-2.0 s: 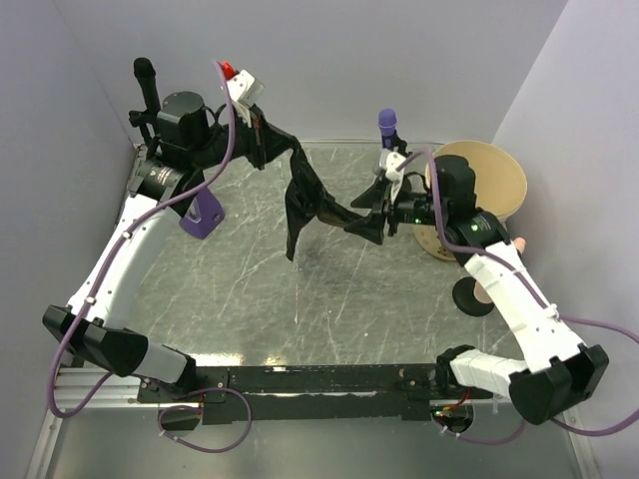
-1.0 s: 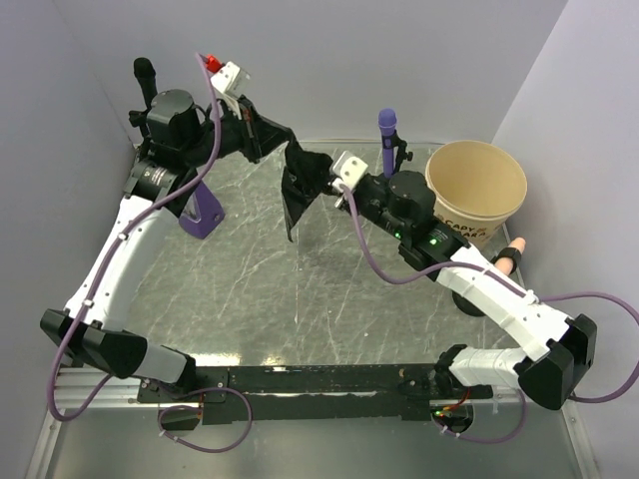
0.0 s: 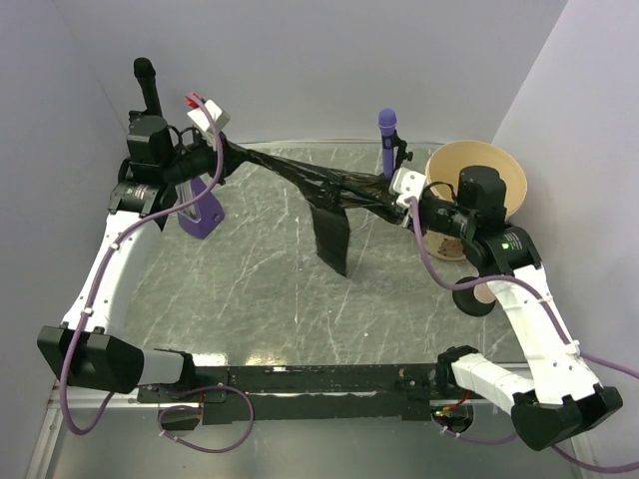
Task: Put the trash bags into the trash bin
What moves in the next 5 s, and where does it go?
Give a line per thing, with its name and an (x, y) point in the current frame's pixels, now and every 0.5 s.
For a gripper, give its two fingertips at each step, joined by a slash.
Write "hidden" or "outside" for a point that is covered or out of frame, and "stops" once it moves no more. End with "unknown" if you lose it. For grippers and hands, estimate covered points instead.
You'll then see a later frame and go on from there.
black trash bag: (326, 195) (326, 194) (343, 231) (350, 257) (345, 274) (344, 277) (334, 281) (328, 286) (326, 290) (323, 294) (317, 271)
robot's left gripper: (250, 153)/(250, 153) (243, 157)/(243, 157) (229, 162)/(246, 173) (264, 248)/(268, 248) (291, 286)/(300, 272) (327, 276)/(330, 268) (303, 264)/(303, 264) (287, 268)/(287, 268) (285, 265)/(285, 265) (283, 268)/(283, 268) (271, 274)/(271, 274)
robot's right gripper: (384, 206)/(384, 206) (397, 221)/(397, 221) (395, 230)/(395, 230) (366, 246)/(366, 246) (356, 299)/(356, 299) (356, 302)/(356, 302) (355, 300)/(359, 293) (332, 257)/(343, 244) (310, 269)/(324, 258) (310, 279)/(318, 276) (328, 260)/(328, 260)

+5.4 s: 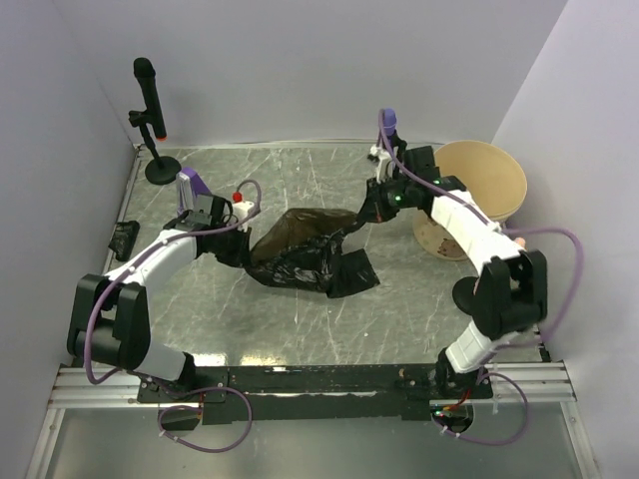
black trash bag: (312, 252) (314, 201) (313, 92) (321, 148) (331, 162) (322, 146) (321, 227) (311, 78) (317, 174) (312, 199) (300, 63)
robot's left gripper: (250, 265)/(250, 265) (242, 182)/(242, 182) (230, 42)/(230, 42) (274, 244)/(274, 244) (256, 114)/(256, 114) (268, 179)/(268, 179) (288, 212)/(288, 212) (225, 41)/(225, 41) (278, 249)/(278, 249) (276, 219)/(276, 219) (199, 18)/(199, 18)
robot's right gripper: (357, 220)/(357, 220) (363, 163)/(363, 163) (376, 24)/(376, 24) (372, 229)/(372, 229) (382, 94)/(382, 94) (369, 174)/(369, 174) (363, 202)/(363, 202) (381, 18)/(381, 18) (369, 234)/(369, 234) (370, 207)/(370, 207) (391, 4)/(391, 4)

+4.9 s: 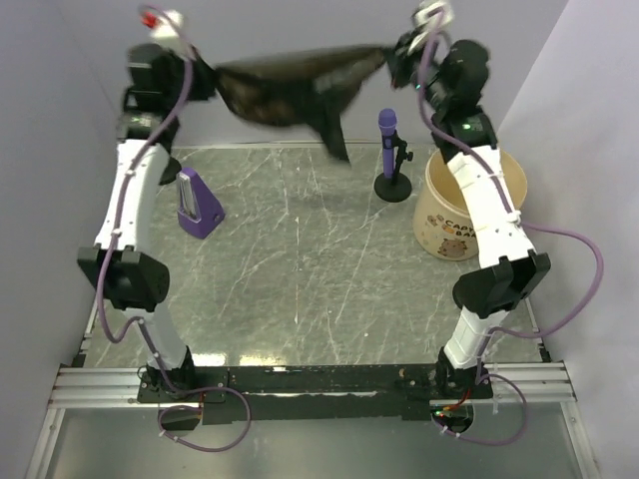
black trash bag: (297, 91) (309, 72) (327, 273) (316, 116) (319, 132) (325, 250) (315, 144) (323, 113) (325, 241) (312, 110) (320, 98)
robot's left gripper: (222, 74)/(222, 74) (277, 148)/(277, 148) (281, 264)/(281, 264) (241, 98)/(241, 98) (265, 80)/(265, 80) (282, 259)/(282, 259) (230, 67)/(230, 67) (312, 199)/(312, 199) (290, 250)/(290, 250) (239, 100)/(239, 100) (288, 108)/(288, 108)
robot's right gripper: (380, 46)/(380, 46) (342, 152)/(342, 152) (370, 250)/(370, 250) (384, 63)/(384, 63) (362, 86)/(362, 86) (368, 253)/(368, 253) (390, 63)/(390, 63) (341, 184)/(341, 184) (370, 226)/(370, 226) (389, 56)/(389, 56) (363, 83)/(363, 83)

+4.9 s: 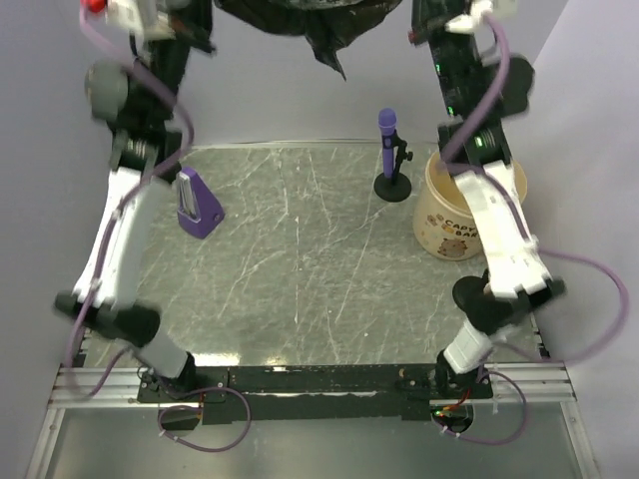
black trash bag: (315, 18) (333, 293) (325, 235) (315, 182) (308, 120) (314, 136) (310, 124) (294, 135) (254, 141) (259, 138) (265, 119)
beige trash bin: (469, 200) (469, 200) (469, 200) (469, 200) (469, 200) (469, 200) (469, 200) (469, 200) (470, 202) (467, 210) (410, 222)
robot's left gripper: outside (277, 308)/(277, 308) (252, 206)/(252, 206) (254, 207)/(254, 207) (237, 82)/(237, 82) (248, 105)/(248, 105) (246, 73)/(246, 73) (248, 70)/(248, 70) (243, 75)/(243, 75) (231, 59)/(231, 59) outside
robot's right gripper: outside (367, 308)/(367, 308) (384, 213)/(384, 213) (388, 201)/(388, 201) (398, 72)/(398, 72) (384, 112)/(384, 112) (386, 78)/(386, 78) (388, 114)/(411, 107) (418, 198)/(442, 189) (420, 212)/(422, 212) (354, 250)/(355, 249)

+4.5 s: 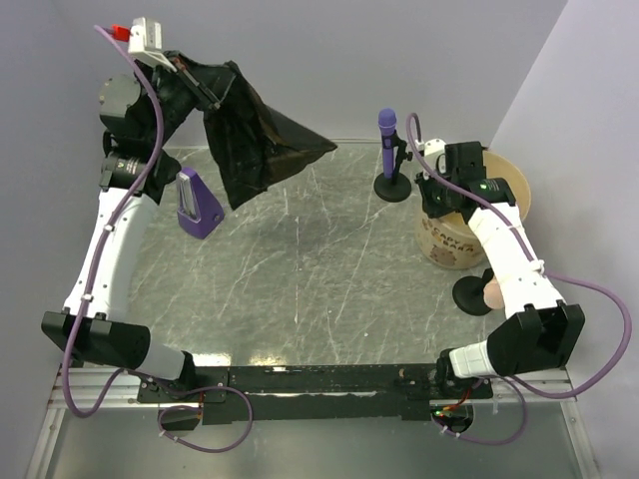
black trash bag: (259, 140) (264, 121) (270, 102) (321, 107) (348, 124) (340, 130) (337, 130) (344, 148) (350, 175) (339, 206) (337, 212)
beige trash bin: (472, 209) (416, 221) (360, 234) (339, 238) stops
robot's left gripper: (235, 66)/(235, 66) outside outside outside (336, 19)/(336, 19) (328, 20)/(328, 20) (329, 21)/(329, 21) (331, 25)/(331, 25) (327, 97)/(327, 97) (290, 167)/(290, 167) (293, 165)/(293, 165)
robot's right gripper: (424, 209)/(426, 208) (361, 248)/(361, 247) (325, 245)/(331, 229) (416, 167)/(441, 143) (428, 177)/(456, 148) (425, 182)/(445, 158) (414, 171)/(426, 153) (422, 157)/(424, 154) (428, 169)/(428, 169) (404, 230)/(404, 230) (409, 203)/(409, 203)

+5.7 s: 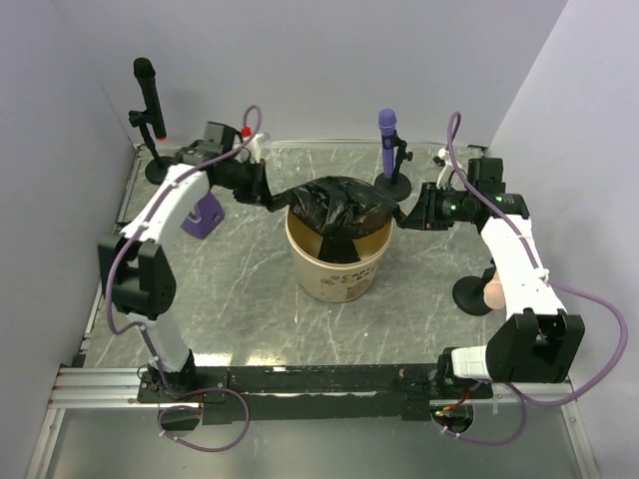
robot's left gripper: (275, 206)/(275, 206) (261, 176)/(271, 194) (281, 192)/(283, 204) (279, 211)/(279, 211) (282, 191)/(285, 209) (290, 204)/(290, 208) (290, 202)/(291, 206) (291, 199)/(292, 202) (291, 197)/(291, 200) (280, 201)/(280, 201) (315, 175)/(314, 207)
robot's right gripper: (403, 224)/(409, 224) (405, 214)/(418, 200) (394, 205)/(400, 197) (396, 204)/(396, 204) (385, 214)/(391, 200) (366, 200)/(373, 188) (356, 202)/(361, 190) (355, 194)/(360, 184) (353, 190)/(353, 190) (364, 202)/(364, 202) (354, 231)/(354, 231)

